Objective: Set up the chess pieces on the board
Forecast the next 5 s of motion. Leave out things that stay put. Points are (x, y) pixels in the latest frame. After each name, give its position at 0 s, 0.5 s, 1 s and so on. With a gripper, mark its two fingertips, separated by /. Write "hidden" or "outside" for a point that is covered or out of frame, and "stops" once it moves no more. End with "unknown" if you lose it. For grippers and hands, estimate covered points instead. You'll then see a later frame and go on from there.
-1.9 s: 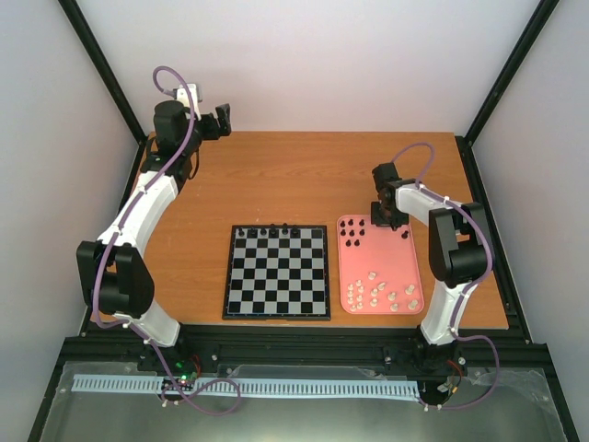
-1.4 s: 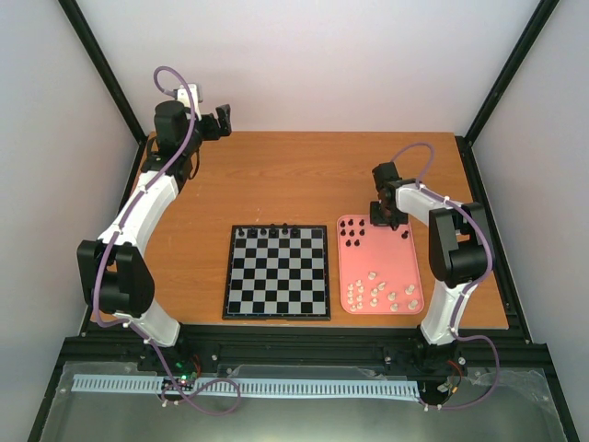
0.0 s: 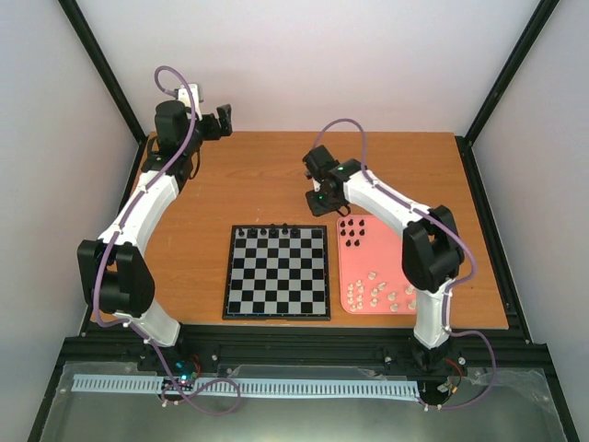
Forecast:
robot's right gripper: (320, 208)/(325, 206) (306, 224)/(310, 222) (303, 229)/(307, 227) (302, 231)/(306, 229) (303, 231)/(307, 229) (303, 231)/(307, 229) (303, 231)/(307, 230) (302, 233)/(306, 231) (302, 234)/(308, 231) (302, 237)/(312, 231) (300, 228)/(316, 220)

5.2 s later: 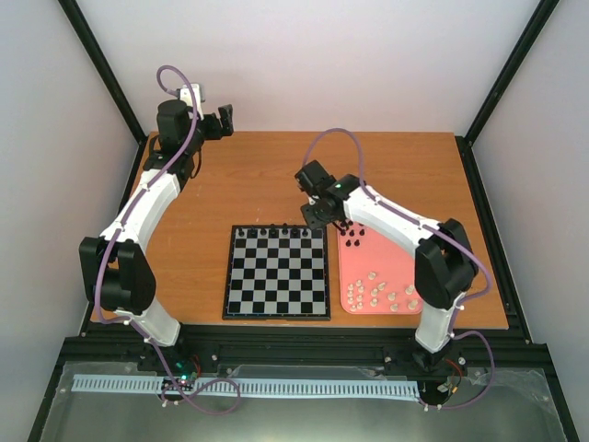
robot's right gripper: (310, 220)/(328, 212) (377, 228)/(403, 227) (396, 233)/(418, 236) (398, 233)/(414, 235) (399, 233)/(408, 234) (402, 232)/(407, 233) (349, 204)/(354, 203) (315, 224)/(320, 222) (310, 230)/(315, 228) stops

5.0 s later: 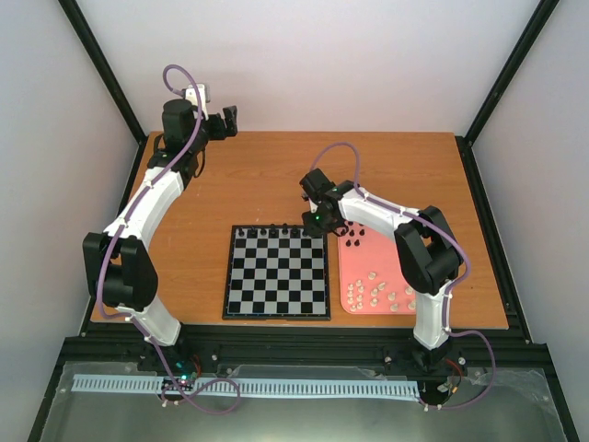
robot's right gripper: (313, 231)/(318, 229) (314, 233)/(319, 232) (315, 232)/(319, 231) (314, 232)/(320, 231) (312, 232)/(322, 229) (316, 220)/(330, 216) (336, 221)/(372, 212) (342, 228)/(374, 223) (339, 237)/(357, 234) (340, 241)/(356, 239) (342, 243)/(354, 241)

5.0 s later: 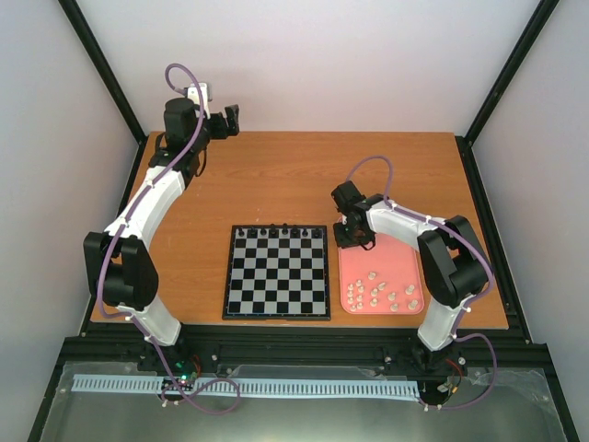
robot's left gripper: (204, 109)/(238, 108) (204, 109)/(238, 108) (203, 109)/(238, 108) (203, 109)/(238, 108) (192, 102)/(229, 101) (185, 98)/(223, 96) stops
robot's right gripper: (342, 242)/(354, 241) (345, 243)/(352, 242) (345, 239)/(349, 239) (342, 226)/(346, 226) (284, 216)/(288, 215) (245, 230)/(248, 228) (241, 238)/(243, 236) (240, 240)/(242, 238) stops

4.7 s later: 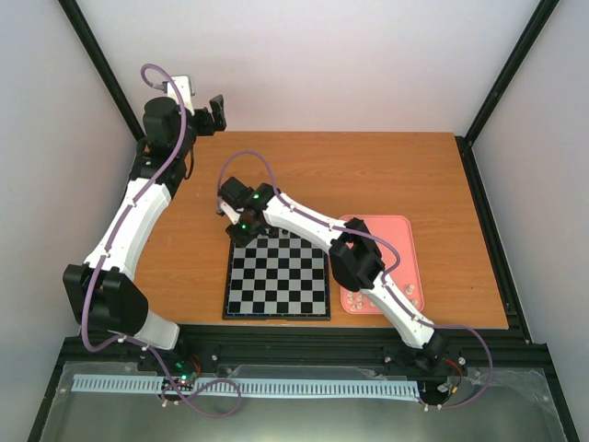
robot's right gripper: (238, 242)/(241, 239) (238, 242)/(242, 238) (236, 245)/(242, 239) (236, 247)/(243, 240) (238, 244)/(246, 237) (260, 234)/(271, 223) (329, 226)/(347, 219) (344, 233)/(360, 229) (353, 243)/(367, 241) (353, 242)/(365, 240) (354, 241)/(361, 239)

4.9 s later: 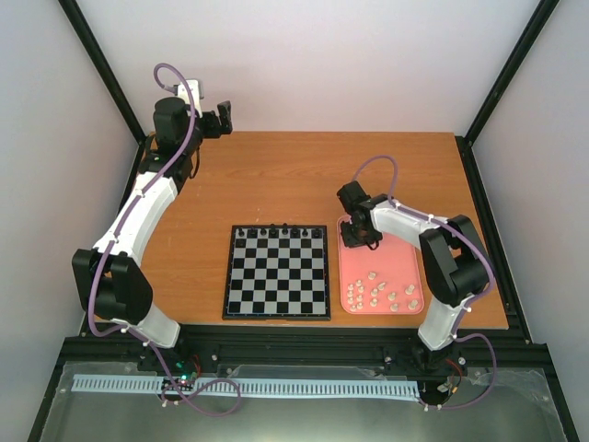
robot's right gripper: (354, 241)/(362, 240) (355, 241)/(359, 241) (343, 228)/(346, 227) (282, 226)/(286, 224) (252, 235)/(255, 233) (250, 241)/(253, 238) (248, 241)/(251, 238) (249, 242)/(252, 240) (247, 244)/(253, 239) (246, 248)/(253, 241) (253, 235)/(262, 227)

